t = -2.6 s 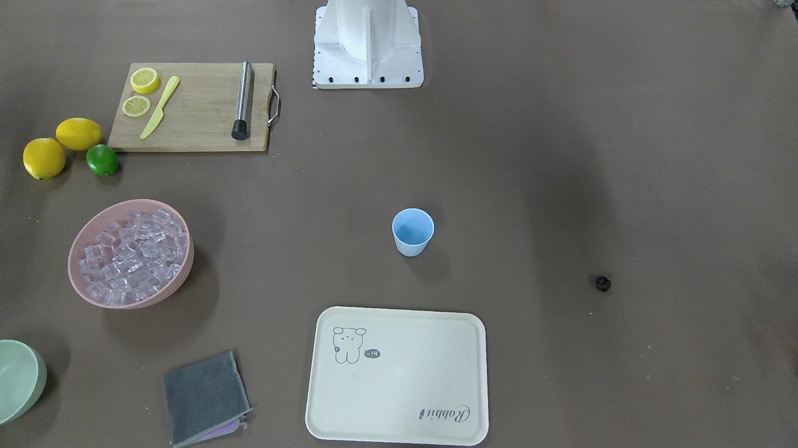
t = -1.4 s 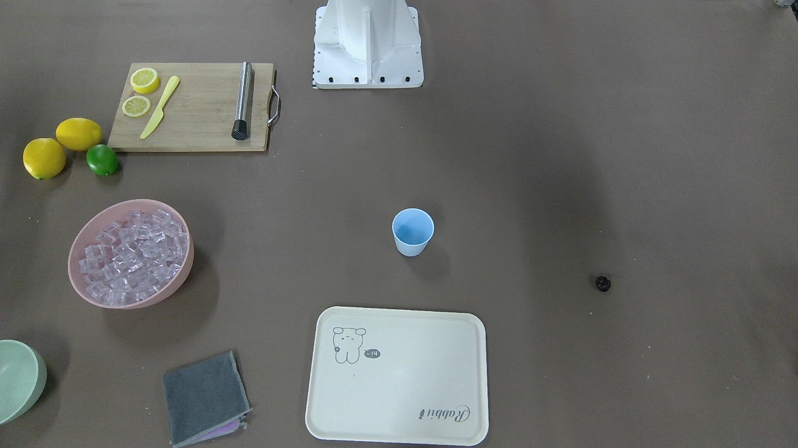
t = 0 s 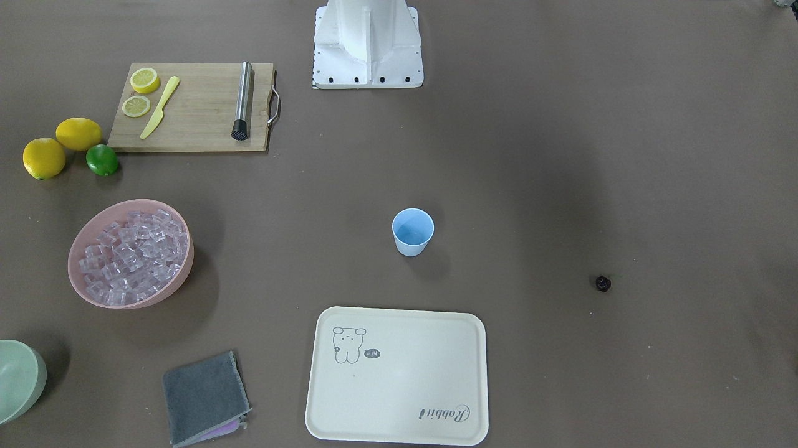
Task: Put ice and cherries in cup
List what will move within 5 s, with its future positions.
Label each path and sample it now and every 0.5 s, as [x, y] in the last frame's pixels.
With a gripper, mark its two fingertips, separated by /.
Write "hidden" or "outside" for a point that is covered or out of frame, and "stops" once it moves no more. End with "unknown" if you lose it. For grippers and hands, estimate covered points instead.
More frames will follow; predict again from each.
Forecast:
clear ice cube: [138, 248] [138, 248] [138, 248] [138, 248] [138, 248] [138, 248] [138, 248] [138, 248] [132, 250] [111, 258] [113, 264]
robot's right gripper: outside [93, 243]/[34, 242] [142, 238]/[88, 236] [145, 242]/[99, 240] [146, 247]/[100, 244] [150, 247]/[106, 244] [149, 249]/[105, 246] [147, 251]/[117, 249] [147, 251]/[122, 249] [127, 256]/[101, 253] [126, 264]/[98, 263]

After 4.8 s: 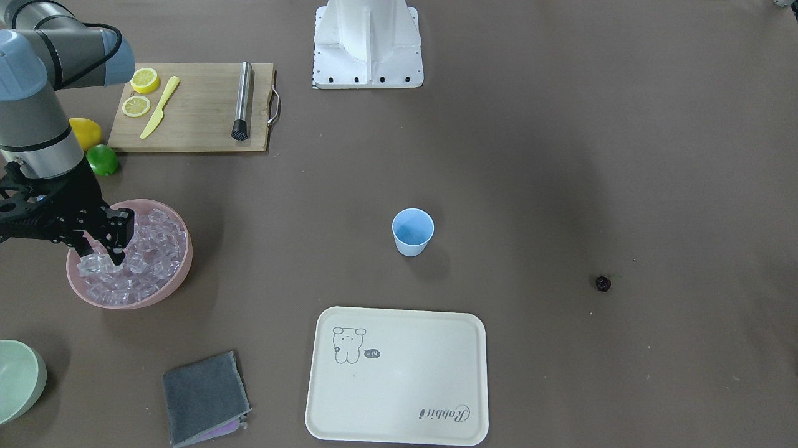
clear ice cube: [98, 263] [137, 266] [228, 246] [324, 224] [372, 218] [398, 219] [418, 221] [416, 228] stops
robot's left gripper: outside outside outside outside outside outside outside outside outside outside outside/[754, 252]
robot's right gripper: [118, 260]/[91, 258] [155, 265]/[126, 265] [245, 245]/[215, 248] [343, 218]/[316, 222] [394, 213]/[370, 219] [420, 212]/[396, 219] [435, 217]/[413, 225] [429, 221]/[407, 230] [434, 208]/[391, 226] [366, 199]/[316, 219] [204, 211]/[146, 226]

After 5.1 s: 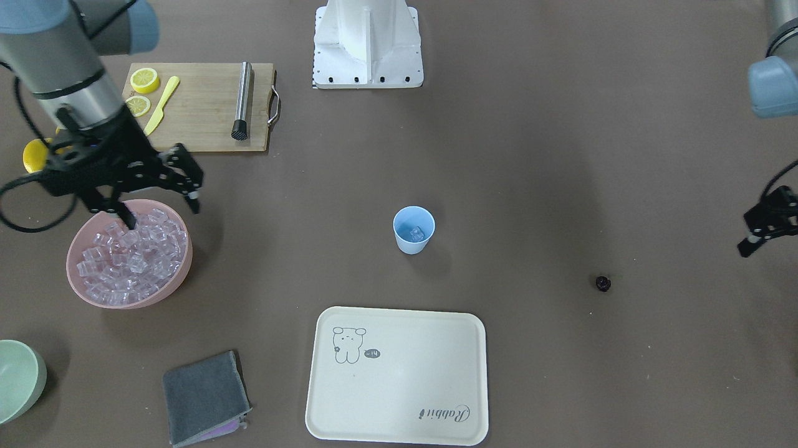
dark cherry: [602, 284] [602, 284] [602, 284] [602, 284] [602, 284] [602, 284] [602, 284] [607, 286] [595, 283] [530, 262] [466, 242]
robot's left gripper: [790, 269]/[728, 252] [697, 270]/[644, 249] [642, 272]/[595, 252] [643, 287]/[602, 266] [639, 292]/[599, 271] [628, 291]/[590, 271] [617, 287]/[589, 271] [611, 286]/[599, 279] [617, 291]/[607, 284] [550, 269]/[539, 263] [449, 238]/[442, 234]
robot's right gripper: [172, 212]/[113, 225] [49, 204]/outside [27, 196]/outside [25, 197]/outside [25, 199]/outside [23, 200]/outside [21, 202]/outside [21, 203]/outside [23, 203]/outside [24, 206]/outside [27, 208]/outside

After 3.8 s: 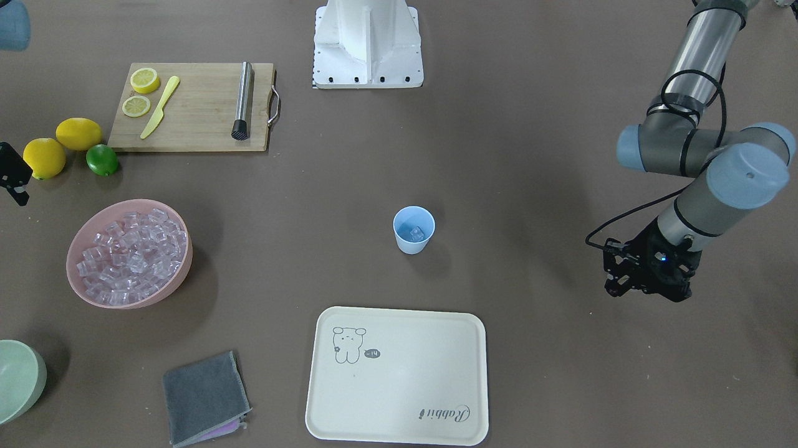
dark cherry: [615, 289] [550, 268] [485, 248] [434, 233] [424, 233] [413, 234] [405, 234] stops
robot's left gripper: [619, 289]/[609, 284] [578, 280]/[567, 273] [473, 247]/[465, 242] [420, 225]/[413, 220] [415, 227]/[402, 217] [436, 231]/[397, 204] [536, 259]/[489, 230] [737, 290]/[674, 267] outside outside outside
robot's right gripper: [22, 203]/outside [24, 204]/outside [26, 207]/outside [28, 208]/outside [27, 209]/outside [26, 209]/outside [16, 207]/outside outside outside outside outside

